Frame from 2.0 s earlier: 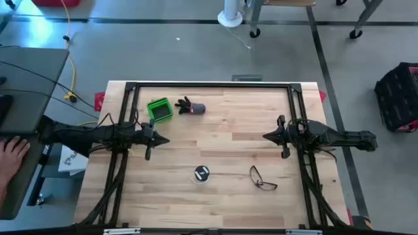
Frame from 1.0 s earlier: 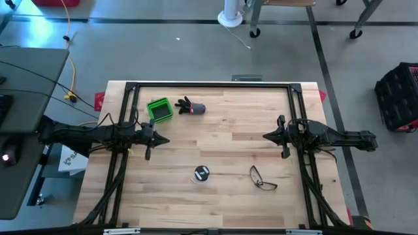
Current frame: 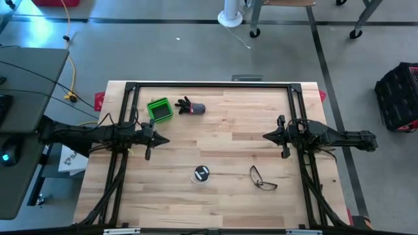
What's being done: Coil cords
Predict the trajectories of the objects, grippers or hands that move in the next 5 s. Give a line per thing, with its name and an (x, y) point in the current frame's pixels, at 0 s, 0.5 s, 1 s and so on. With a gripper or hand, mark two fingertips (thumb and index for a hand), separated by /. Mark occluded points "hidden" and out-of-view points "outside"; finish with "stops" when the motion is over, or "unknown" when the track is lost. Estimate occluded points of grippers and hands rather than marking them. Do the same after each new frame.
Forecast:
robot's left gripper: (169, 141)/(169, 142) (169, 141)/(169, 142) (169, 141)/(169, 142) (169, 141)/(169, 142) (169, 142)/(169, 142) (163, 122)/(163, 122) (158, 107)/(158, 107) (177, 151)/(178, 155) (187, 165)/(192, 167) (193, 172)/(198, 172) (200, 171)/(204, 171)
robot's right gripper: (262, 136)/(262, 136) (262, 136)/(262, 136) (262, 136)/(262, 136) (301, 107)/(301, 107) (253, 122)/(253, 122) (235, 98)/(235, 98) (236, 84)/(236, 84) (246, 105)/(246, 104) (251, 125)/(256, 118) (243, 124)/(249, 117) (241, 122)/(247, 116)

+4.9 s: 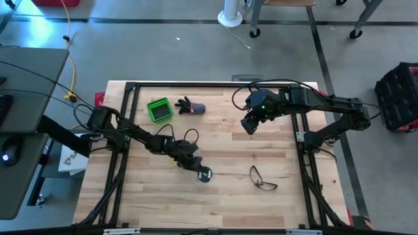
black cord spool: (204, 174) (205, 176) (204, 165) (195, 122) (189, 123) (195, 117) (200, 121) (200, 127) (201, 126) (203, 115) (200, 117)
white cord: (201, 178) (202, 179) (202, 169) (200, 125) (193, 124) (198, 117) (208, 123) (206, 127) (206, 125) (208, 116) (205, 124)
robot's left gripper: (199, 171)/(204, 171) (201, 172)/(202, 172) (205, 167)/(205, 167) (188, 126)/(188, 126) (189, 109)/(189, 109) (184, 104)/(184, 104) (186, 140)/(186, 140) (189, 134)/(189, 134) (196, 117)/(196, 117) (197, 106)/(197, 106) (196, 108)/(196, 108)
robot's right gripper: (241, 122)/(247, 116) (241, 122)/(247, 115) (240, 122)/(245, 115) (223, 126)/(224, 119) (217, 110)/(215, 103) (224, 102)/(223, 94) (225, 97)/(224, 90) (225, 95)/(224, 89) (225, 119)/(223, 112) (223, 130)/(223, 129) (214, 135)/(214, 134)

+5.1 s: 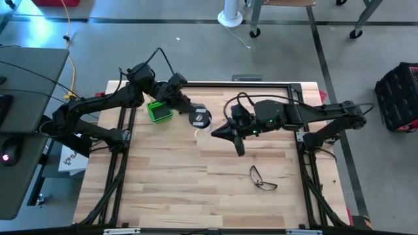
black cord spool: (200, 118) (204, 110) (198, 98) (190, 102) (185, 129) (180, 155) (176, 158) (175, 168) stops
white cord: (204, 127) (211, 131) (212, 115) (209, 113) (211, 129) (212, 145) stops
robot's left gripper: (195, 110)/(195, 110) (196, 105)/(196, 105) (188, 92)/(188, 92) (188, 97)/(188, 97) (181, 130)/(181, 130) (178, 151)/(178, 151) (174, 152)/(174, 153) (177, 153)/(177, 155) (162, 164)/(165, 167) (162, 161)/(167, 160) (166, 166)/(172, 163)
robot's right gripper: (212, 135)/(212, 135) (222, 131)/(222, 131) (221, 113)/(221, 112) (217, 110)/(219, 103) (231, 125)/(234, 119) (249, 128)/(253, 122) stops

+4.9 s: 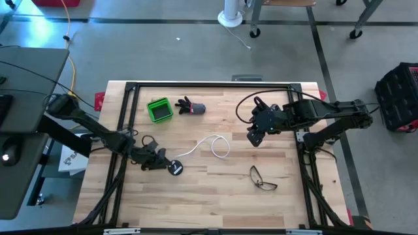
black cord spool: (175, 168) (177, 168) (179, 168) (178, 167) (179, 166) (180, 167) (178, 174) stops
robot's left gripper: (166, 167)/(171, 164) (170, 170)/(176, 167) (175, 170)/(178, 169) (175, 169)/(177, 168) (176, 168)/(178, 167) (178, 168)/(181, 167) (174, 176)/(177, 176) stops

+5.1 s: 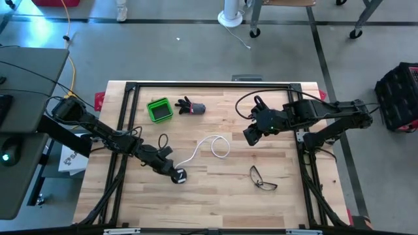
black cord spool: (179, 176) (180, 174) (180, 174) (180, 174) (180, 174) (180, 174) (186, 168) (181, 166) (179, 174) stops
black computer mouse: (10, 151) (10, 151) (10, 151) (10, 151) (10, 151) (9, 152) (3, 171) (2, 168) stops
human hand: outside outside outside outside (0, 158)/(8, 149) (0, 155)/(2, 146) (0, 175)/(1, 166) stops
robot's left gripper: (176, 176)/(179, 176) (177, 174)/(180, 174) (177, 174)/(180, 174) (177, 174)/(180, 174) (177, 174)/(180, 174) (177, 174)/(180, 174) (184, 166)/(187, 165) (176, 168)/(181, 167) (174, 166)/(177, 164) (164, 173)/(168, 173) (170, 179)/(174, 177)

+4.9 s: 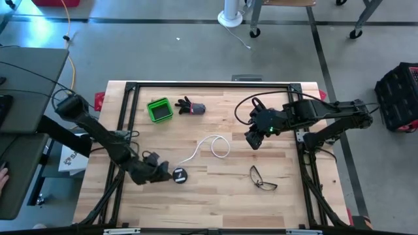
black cord spool: (180, 176) (181, 175) (183, 174) (185, 170) (186, 157) (188, 143) (188, 96) (179, 134) (147, 166) (166, 136) (181, 113)
white cord: (209, 149) (209, 148) (210, 148) (211, 148) (212, 148) (214, 148) (202, 131) (201, 153) (198, 153) (206, 141) (212, 132)
robot's left gripper: (168, 179)/(172, 177) (173, 175)/(177, 174) (177, 176)/(180, 174) (180, 173)/(181, 173) (174, 179)/(174, 179) (178, 150)/(178, 150) (179, 97)/(179, 97) (171, 131)/(171, 131) (143, 158)/(143, 158) (161, 131)/(161, 131) (171, 114)/(171, 114)
robot's right gripper: (245, 134)/(250, 129) (245, 135)/(250, 130) (245, 135)/(250, 130) (245, 135)/(250, 130) (236, 142)/(239, 135) (218, 145)/(219, 138) (203, 117)/(205, 110) (211, 125)/(209, 118) (216, 132)/(216, 126) (215, 129)/(214, 123) (222, 123)/(221, 116)

